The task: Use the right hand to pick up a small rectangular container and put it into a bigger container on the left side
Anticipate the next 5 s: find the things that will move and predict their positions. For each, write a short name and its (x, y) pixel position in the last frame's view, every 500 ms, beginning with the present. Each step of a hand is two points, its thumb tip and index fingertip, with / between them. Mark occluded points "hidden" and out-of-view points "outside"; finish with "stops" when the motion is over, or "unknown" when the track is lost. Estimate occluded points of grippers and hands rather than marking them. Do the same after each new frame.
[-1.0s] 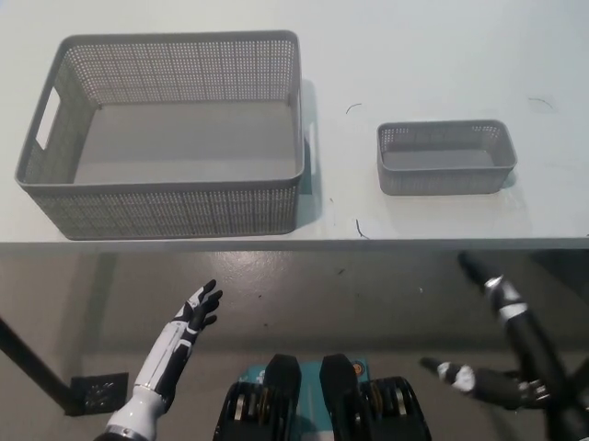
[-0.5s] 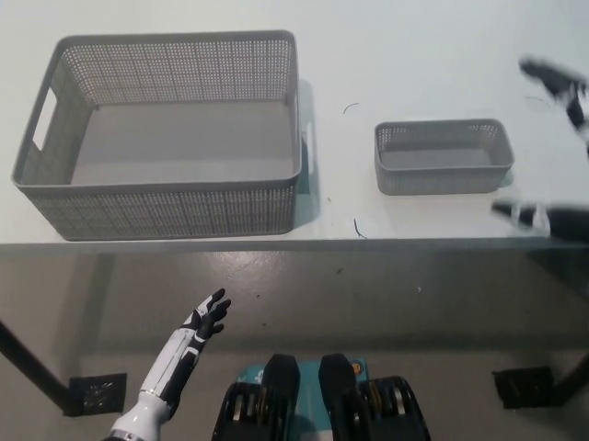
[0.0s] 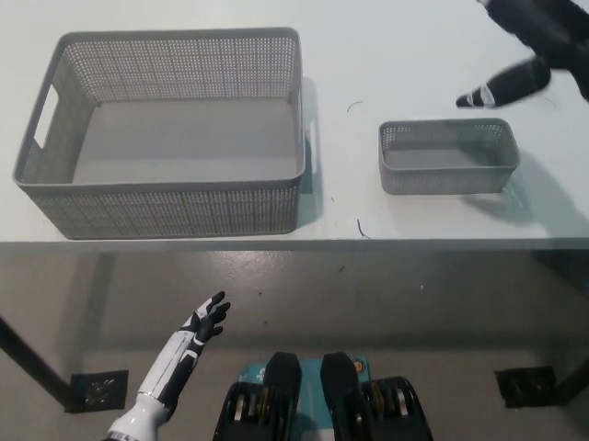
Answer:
small gray rectangular basket: (448, 156) (448, 156) (448, 156) (448, 156) (448, 156) (448, 156) (448, 155) (448, 153) (451, 149) (449, 137) (454, 121)
right robot hand: (457, 103)/(463, 0) (445, 113)/(423, 13) (436, 124)/(421, 41) (412, 125)/(399, 53) (409, 136)/(393, 68) (415, 154)/(395, 88) (423, 170)/(399, 105) (426, 176)/(401, 112) (430, 180)/(408, 112) (414, 166)/(418, 101) (420, 147)/(434, 90)

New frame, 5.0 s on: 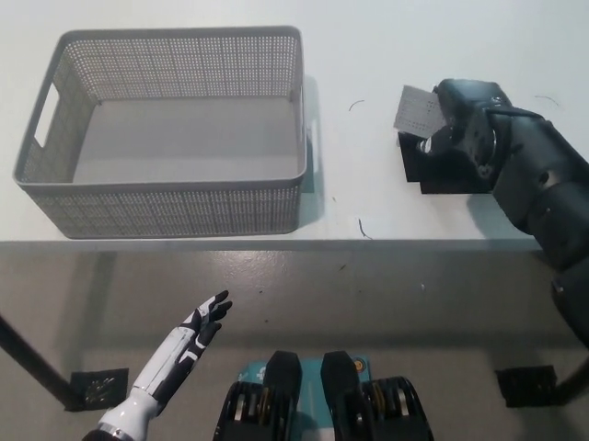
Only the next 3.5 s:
small gray rectangular basket: (454, 121) (469, 61) (442, 6) (277, 7) (168, 39) (207, 130) stops
left robot hand: (221, 323)/(232, 302) (220, 322)/(230, 300) (219, 322)/(230, 300) (223, 321)/(235, 299) (230, 321)/(243, 300) (234, 316)/(248, 296) (237, 319)/(250, 300) (237, 323)/(250, 307)
right robot hand: (420, 147)/(434, 90) (436, 88)/(458, 31) outside outside (117, 34)/(144, 3) (164, 54)/(179, 0) outside (383, 62)/(442, 0)

